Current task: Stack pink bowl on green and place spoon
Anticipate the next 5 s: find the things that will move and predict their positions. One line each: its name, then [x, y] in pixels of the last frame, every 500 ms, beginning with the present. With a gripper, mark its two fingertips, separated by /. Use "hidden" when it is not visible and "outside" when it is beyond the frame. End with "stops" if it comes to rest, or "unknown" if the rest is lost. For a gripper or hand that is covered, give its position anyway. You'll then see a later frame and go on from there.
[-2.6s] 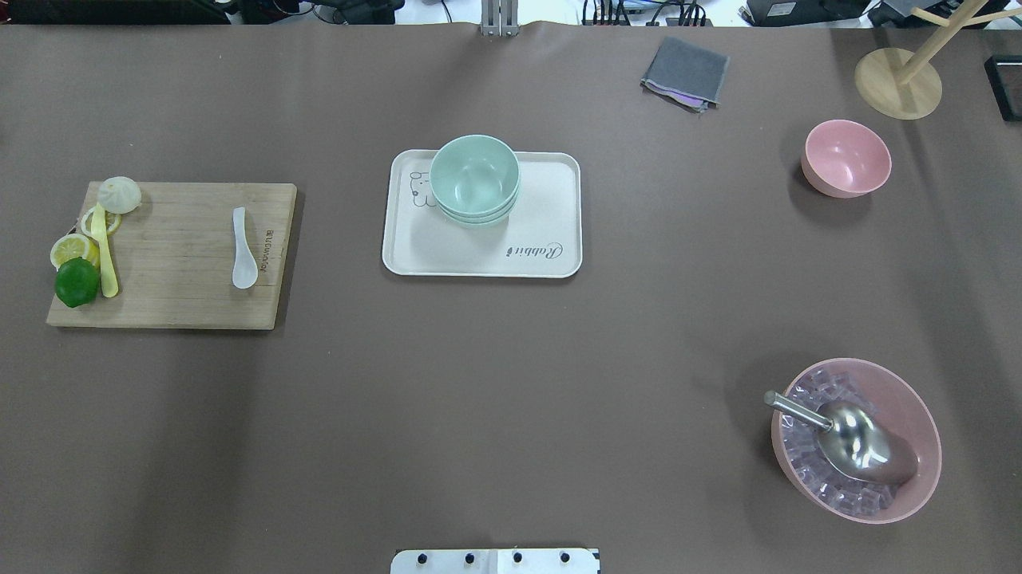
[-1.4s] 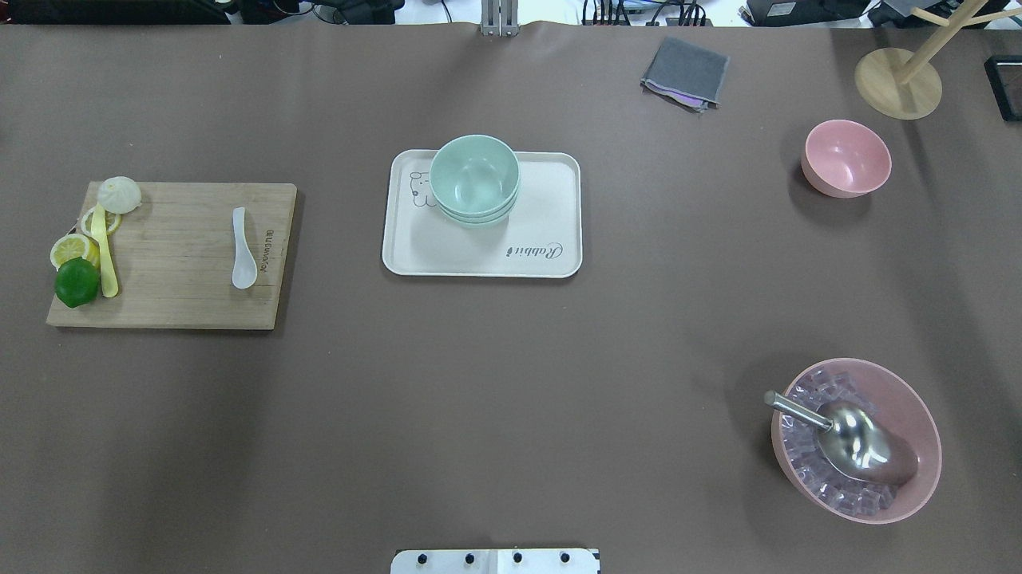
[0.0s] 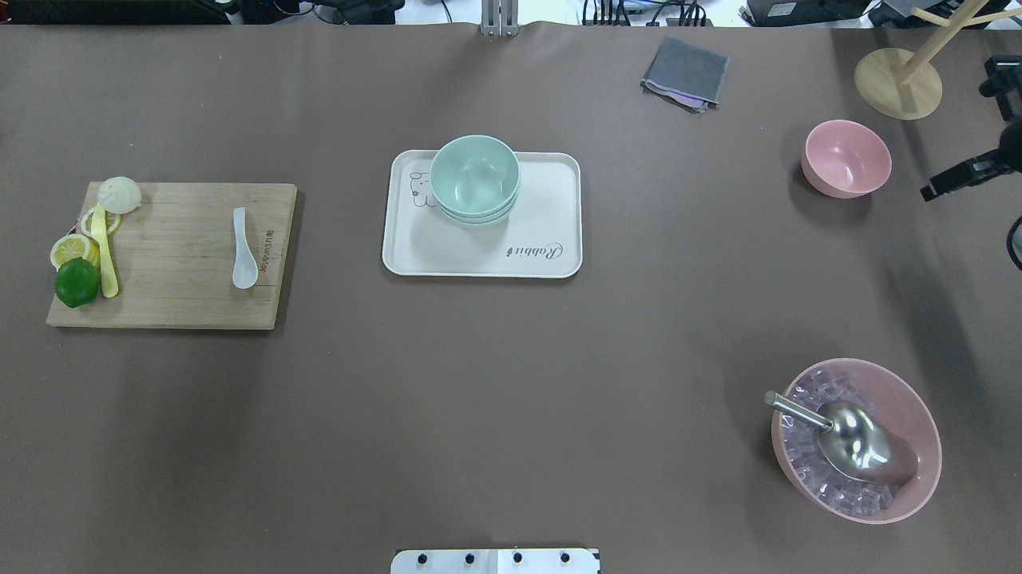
small pink bowl: [845, 158] [845, 158] [845, 158] [842, 158] [821, 150] [720, 127] [564, 122] [467, 141] [470, 167] stops
robot's right gripper: [927, 194]/[974, 179] [867, 158]/[917, 146] [864, 172]/[905, 162] [868, 174]/[894, 168] [862, 152]/[865, 152] [757, 123]/[759, 123] [597, 119]/[600, 119] [513, 152]/[516, 152] [515, 172]/[518, 173] [515, 176]/[518, 177] [507, 168]/[525, 171]

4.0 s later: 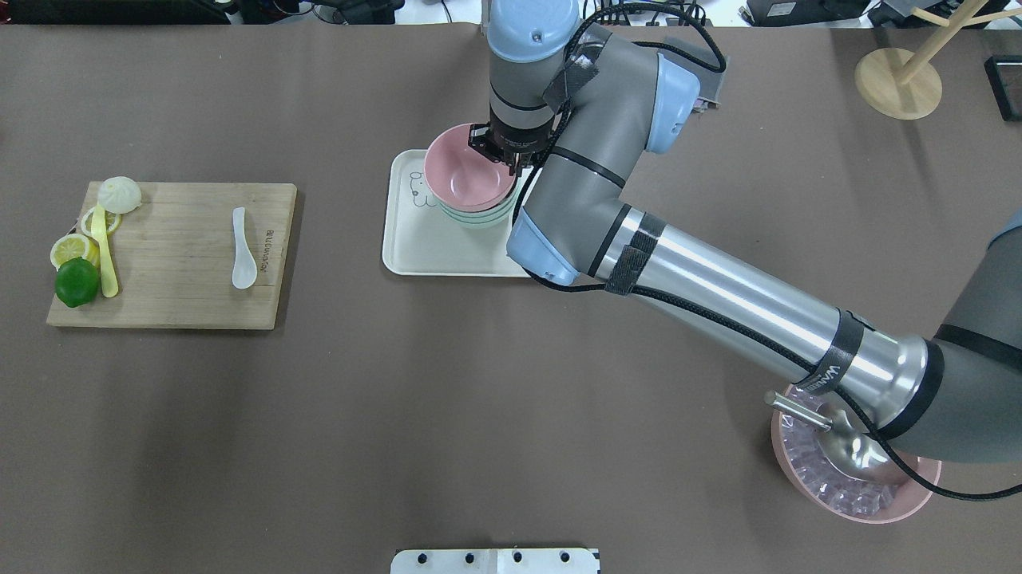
robot's left gripper: outside outside outside outside outside [59, 194]/[118, 185] [202, 220]/[258, 209] [217, 226]/[274, 215] [214, 227]/[266, 216] [234, 230]/[254, 225] [234, 233]/[252, 229]
robot's right gripper: [515, 172]/[518, 172] [515, 176]/[518, 177] [509, 169]/[523, 172] [502, 128]/[559, 139] [588, 85]/[649, 89] [761, 78]/[819, 70] [952, 122]/[1012, 111] outside outside outside outside

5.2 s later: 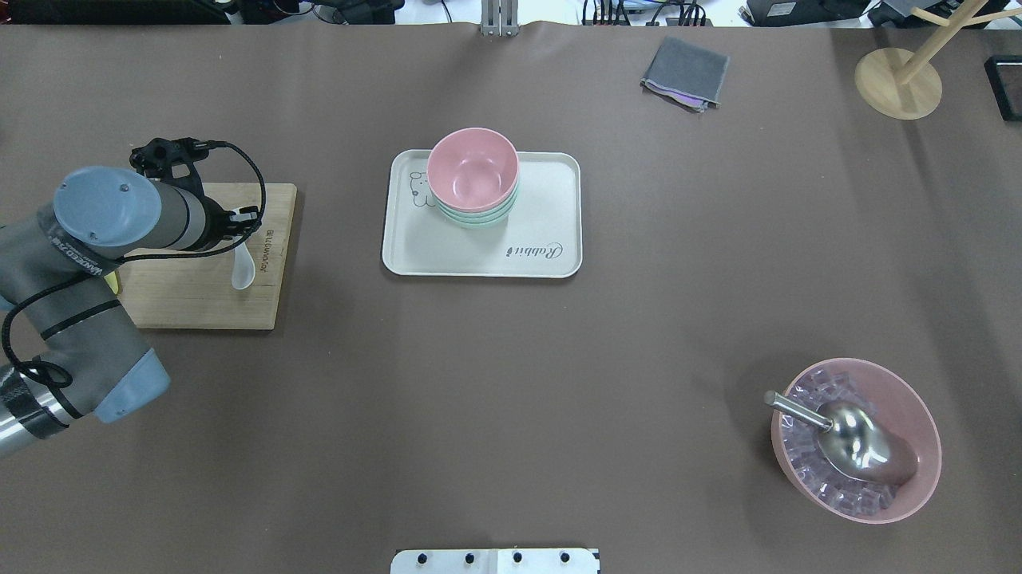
white soup spoon: [241, 252] [244, 248] [299, 215] [413, 174] [467, 161] [464, 164] stops
robot's left gripper: [233, 233]/[249, 230] [239, 228]/[249, 225] [289, 194]/[299, 189] [400, 154]/[409, 147] [453, 149]/[460, 142] [444, 163]/[470, 140] [379, 183]/[435, 157] [222, 159]/[293, 162] outside/[54, 132] outside outside

